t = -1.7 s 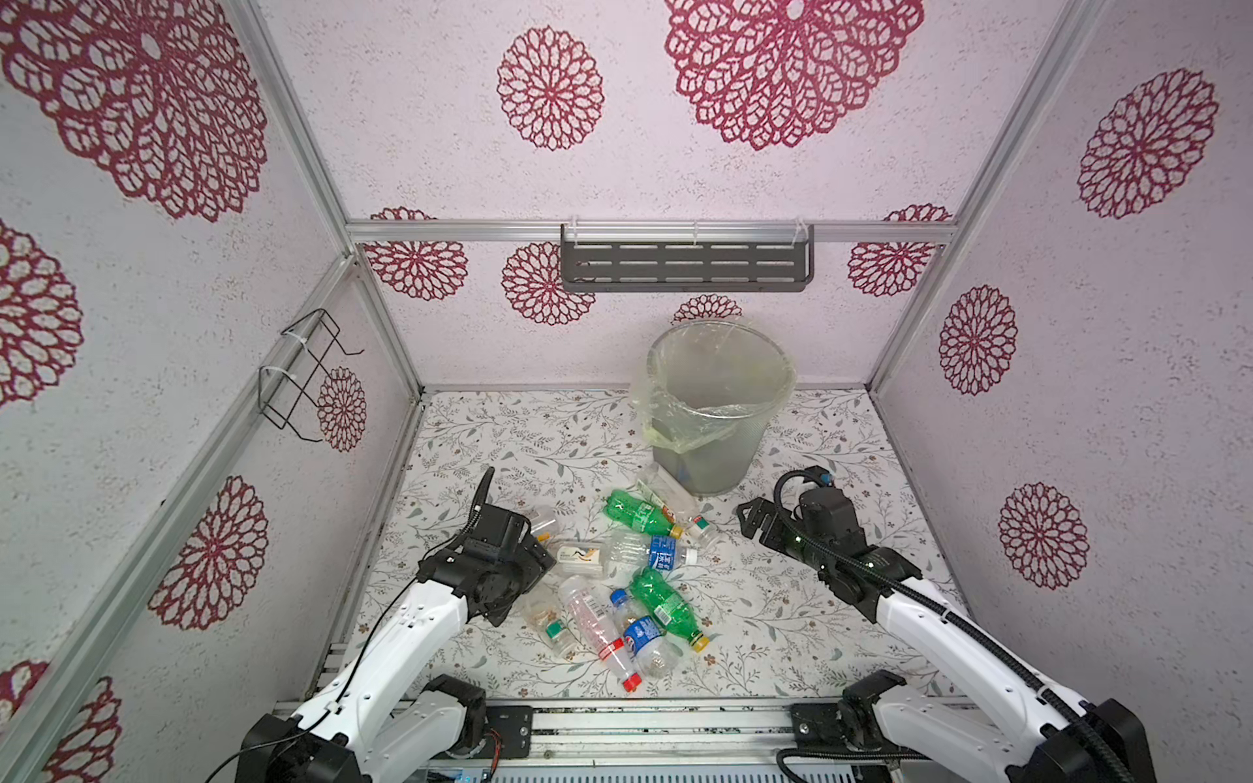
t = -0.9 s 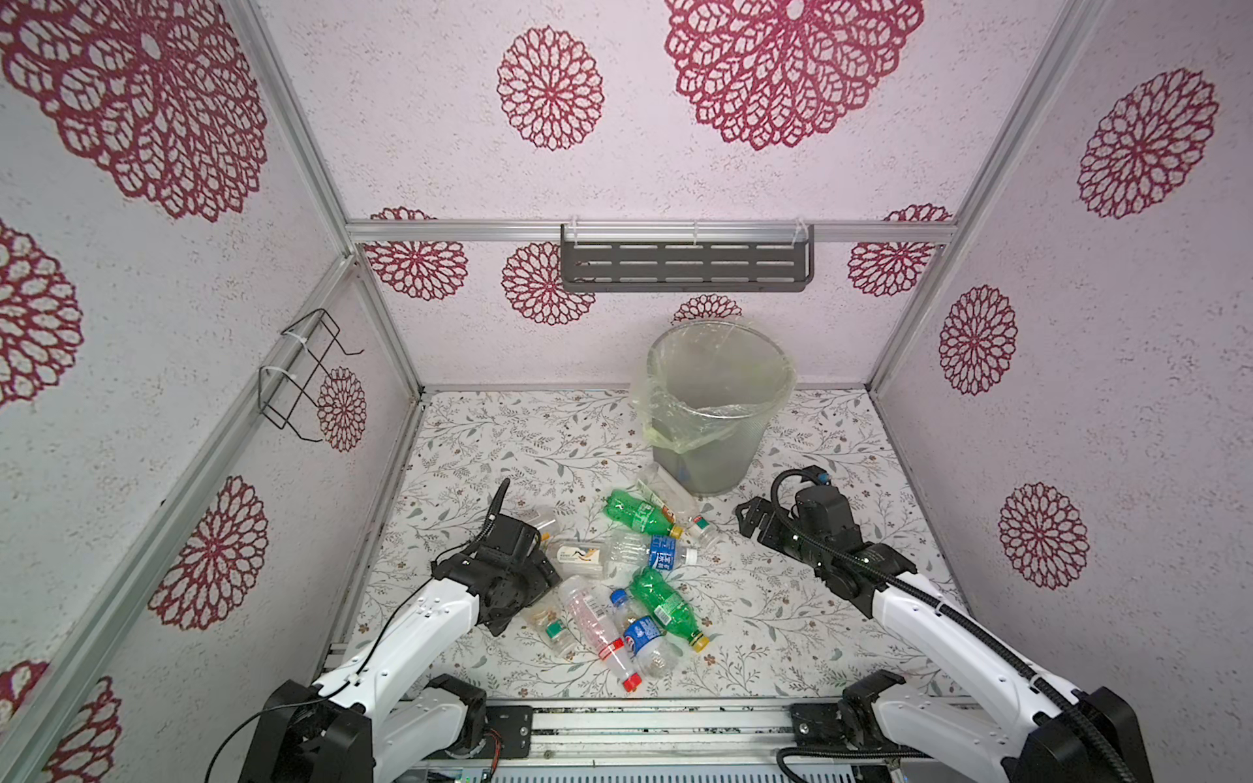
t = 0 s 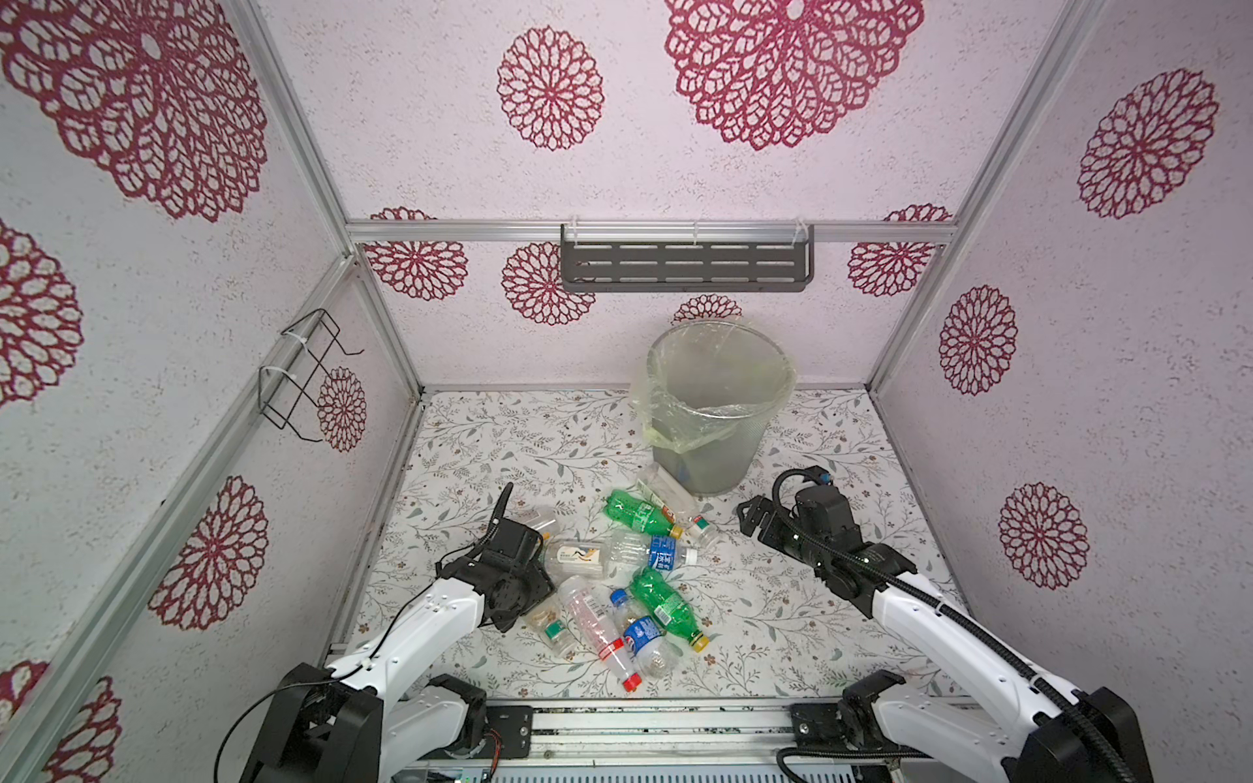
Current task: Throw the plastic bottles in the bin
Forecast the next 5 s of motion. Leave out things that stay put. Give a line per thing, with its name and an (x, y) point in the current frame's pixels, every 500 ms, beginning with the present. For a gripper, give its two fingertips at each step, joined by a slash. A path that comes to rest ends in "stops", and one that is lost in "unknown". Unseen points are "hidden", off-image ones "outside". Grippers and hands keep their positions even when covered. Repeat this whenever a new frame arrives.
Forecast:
clear bottle with green band: (544, 621) (543, 619) (538, 609) (534, 599) (538, 566) (546, 523) (571, 463) (592, 417) (607, 386) (688, 334) hidden
robot's left gripper: (518, 611)/(547, 587) (521, 608)/(545, 588) (516, 609)/(540, 589) (511, 584)/(535, 565) (518, 551)/(541, 532) (524, 505)/(548, 485) (552, 444)/(576, 427) (568, 393)/(588, 376) (587, 372)/(603, 353) (659, 306)/(687, 273) (645, 301)/(676, 266)
robot's right gripper: (739, 508)/(781, 529) (739, 508)/(780, 529) (739, 508)/(780, 529) (738, 512)/(780, 533) (738, 524)/(780, 545) (736, 535)/(778, 555) (741, 541)/(782, 564) (743, 537)/(782, 565) (739, 517)/(780, 543) stops

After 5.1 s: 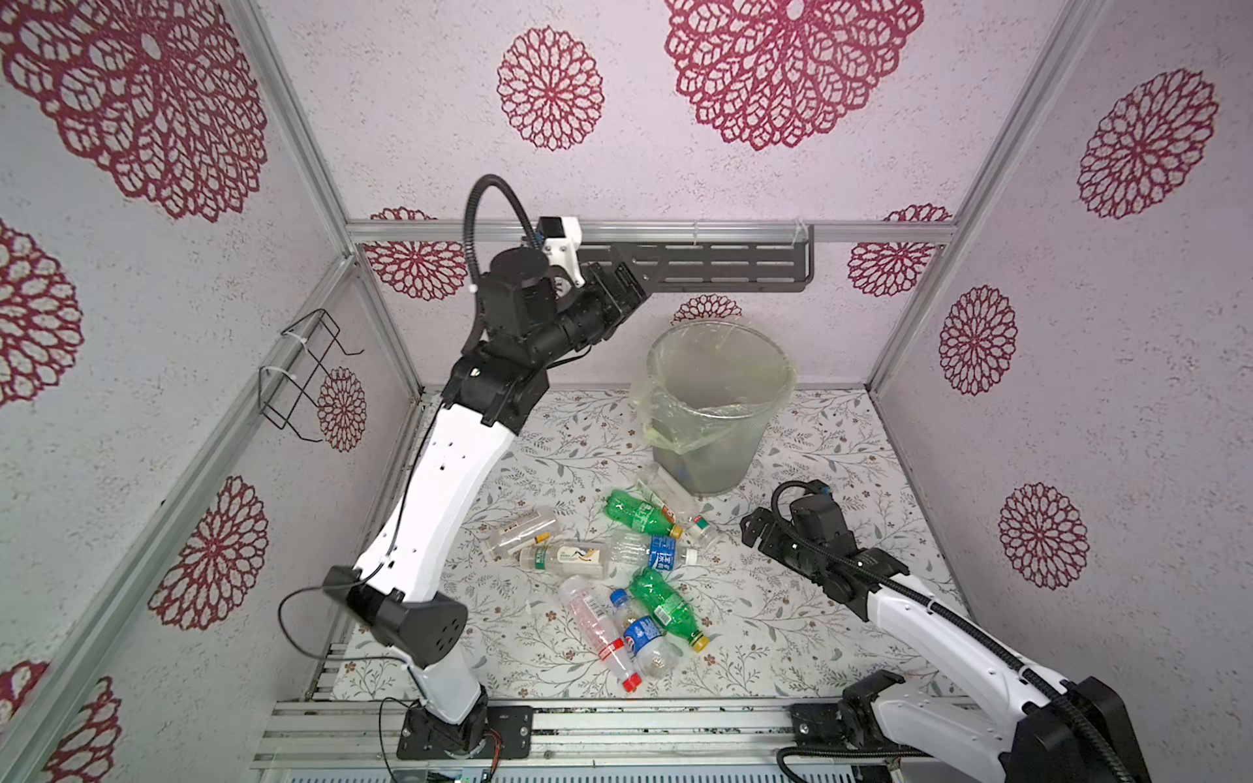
robot's left gripper: (633, 288)/(664, 253) (565, 357)/(595, 324) (527, 395)/(554, 361) (501, 439)/(525, 403) (476, 461)/(500, 423) (476, 477)/(500, 439) (472, 479)/(497, 441) stops
robot's right gripper: (743, 522)/(785, 545) (743, 525)/(785, 550) (724, 531)/(767, 552) (701, 532)/(745, 551) (686, 528)/(730, 544) (661, 535)/(708, 544) (628, 544)/(675, 534) (636, 568)/(682, 550) (636, 596)/(683, 576) (652, 602)/(696, 585) (662, 607)/(696, 592)

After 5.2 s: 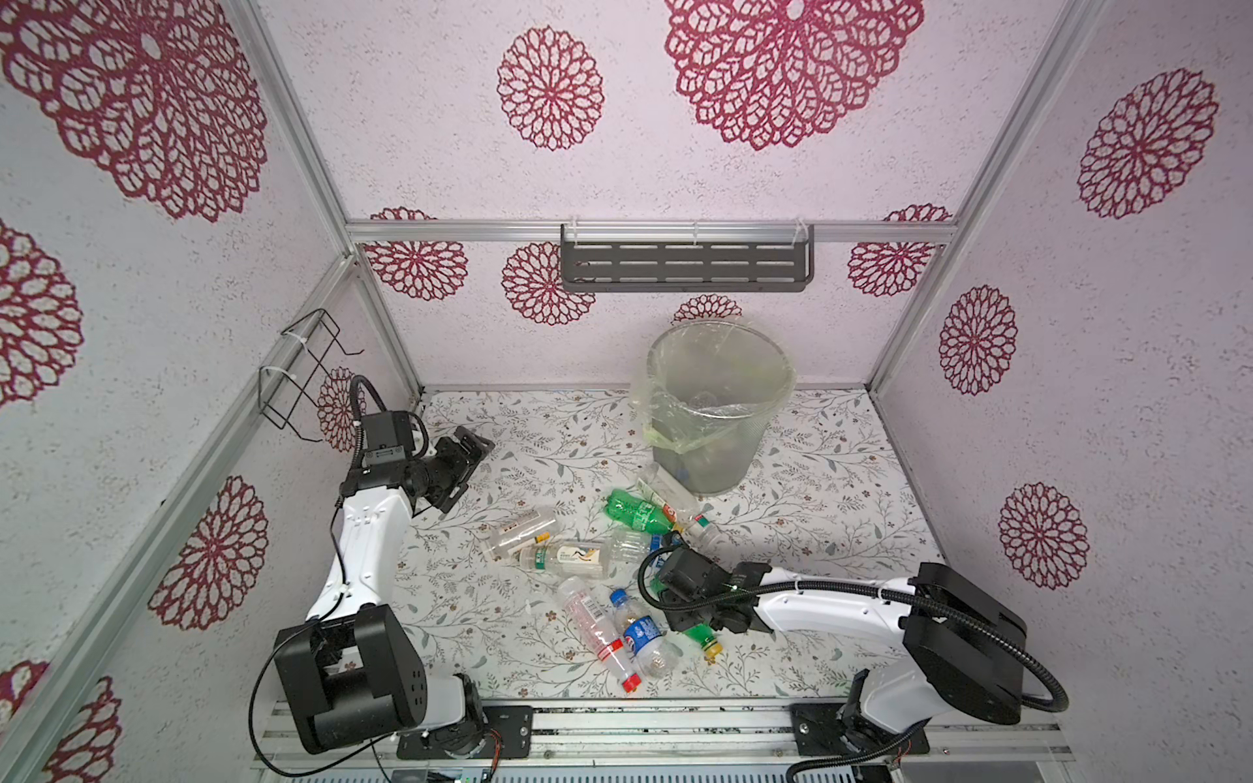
green bottle with yellow cap: (683, 615) (683, 615) (683, 597) (693, 586) (708, 570) (723, 545) (731, 513) (742, 458) (760, 459) (745, 390) (706, 384)
robot's right gripper: (663, 606)/(692, 593) (663, 605)/(689, 593) (663, 593)/(688, 582) (669, 578)/(694, 571) (695, 556)/(720, 555) (710, 533)/(734, 535) (717, 495)/(741, 497) (729, 433)/(755, 436) (748, 443)/(775, 447) (743, 330)/(778, 339) (718, 346)/(773, 357)

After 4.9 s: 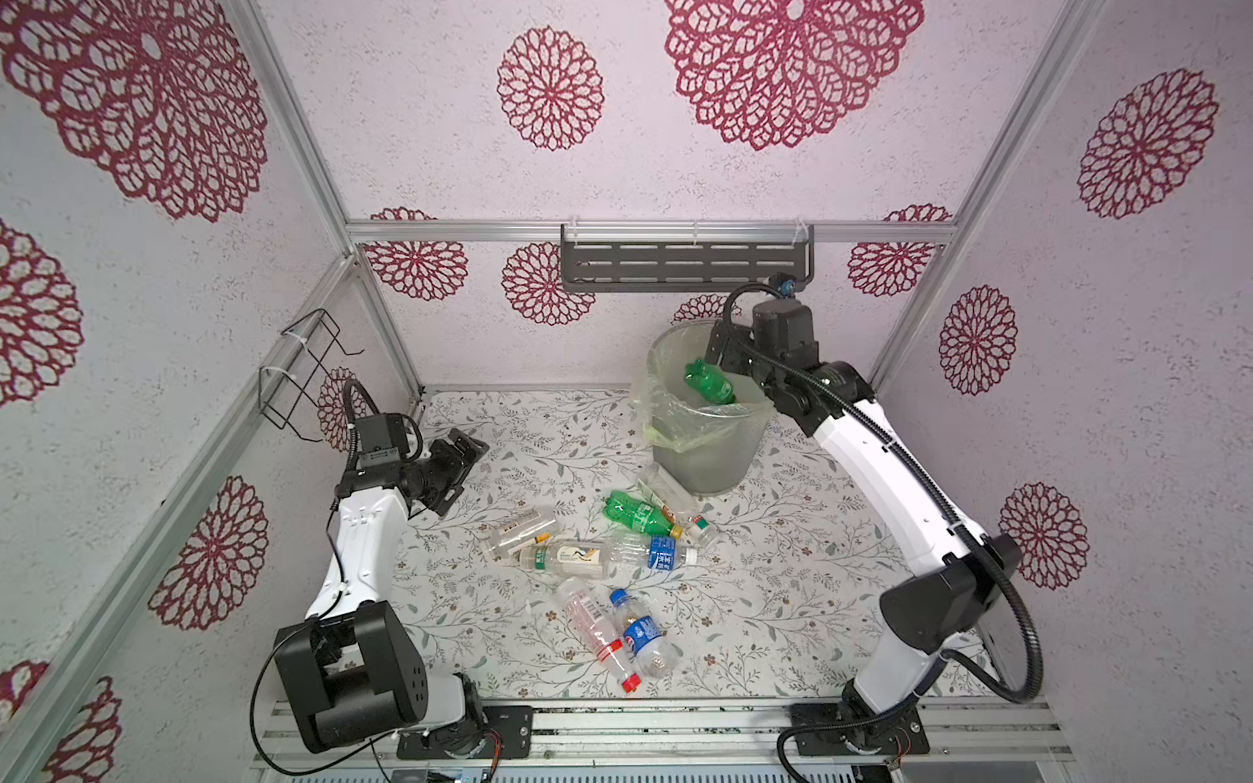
robot's left gripper: (462, 486)/(486, 446) (459, 487)/(484, 447) (458, 494)/(483, 453) (451, 474)/(487, 440) (466, 498)/(507, 472) (494, 498)/(543, 493) (497, 511)/(546, 515) (500, 523)/(549, 528) (494, 530)/(541, 536) (481, 530)/(523, 531) (490, 531)/(522, 528)
robot's right gripper: (715, 329)/(771, 341) (749, 390)/(801, 404) (749, 451)/(796, 466) (753, 479)/(799, 494) (758, 493)/(805, 506) (757, 503)/(804, 515) stops

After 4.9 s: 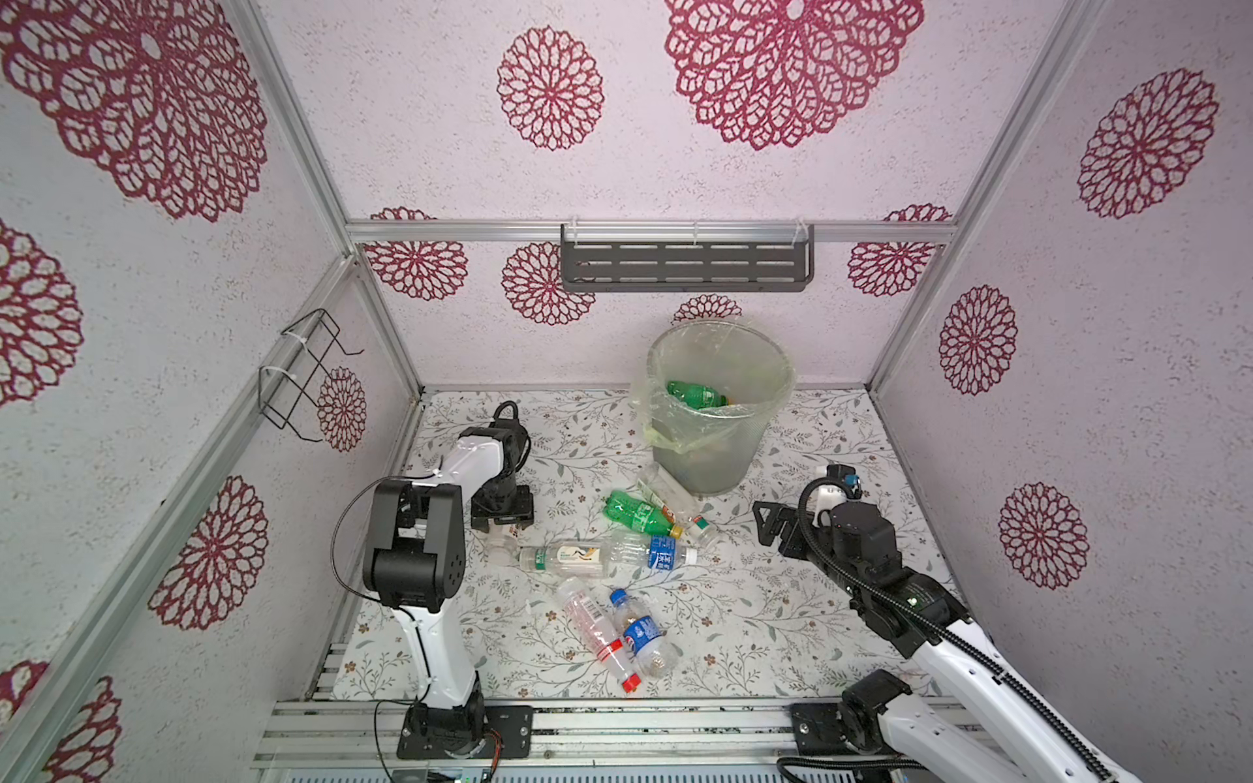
clear bottle with orange label: (499, 532) (499, 532) (498, 527) (497, 521) (503, 499) (533, 456) (546, 428) (559, 401) (570, 391) (637, 355) hidden
robot's left gripper: (488, 531)/(523, 528) (485, 529)/(519, 526) (484, 533)/(513, 532) (482, 523)/(512, 520) (490, 504)/(520, 499) (523, 465)/(551, 455) (544, 429)/(571, 417) (556, 399)/(582, 386) (558, 402)/(582, 387) (616, 353)/(642, 340) (668, 356)/(706, 333)

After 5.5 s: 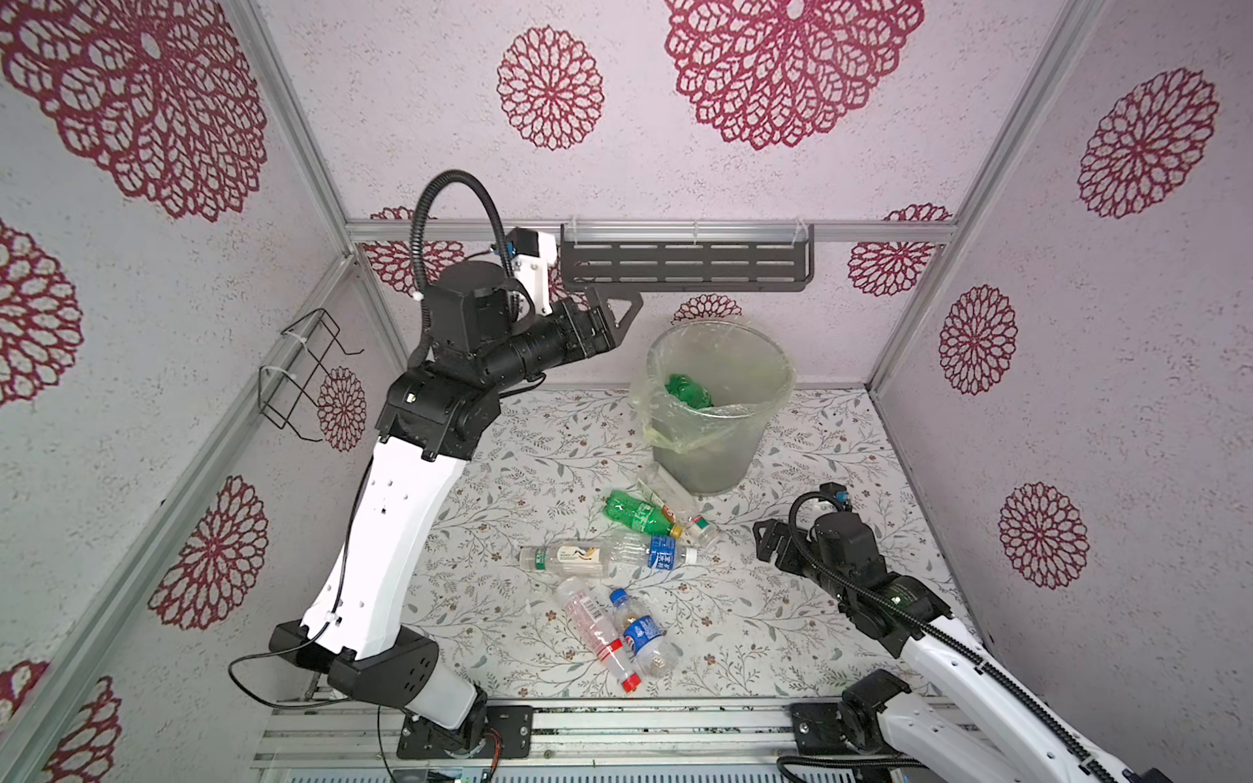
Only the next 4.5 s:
robot's left gripper: (593, 315)/(637, 298) (546, 405)/(589, 383) (518, 449)/(560, 424) (489, 473)/(528, 442) (479, 481)/(516, 448) (475, 489)/(513, 456) (467, 490)/(505, 456) stops
robot's right gripper: (755, 527)/(802, 542) (749, 527)/(795, 541) (738, 534)/(781, 549) (711, 551)/(753, 560) (685, 571)/(728, 572) (654, 593)/(697, 587) (628, 607)/(673, 596) (615, 633)/(660, 614) (620, 636)/(663, 618) (628, 639)/(662, 625)

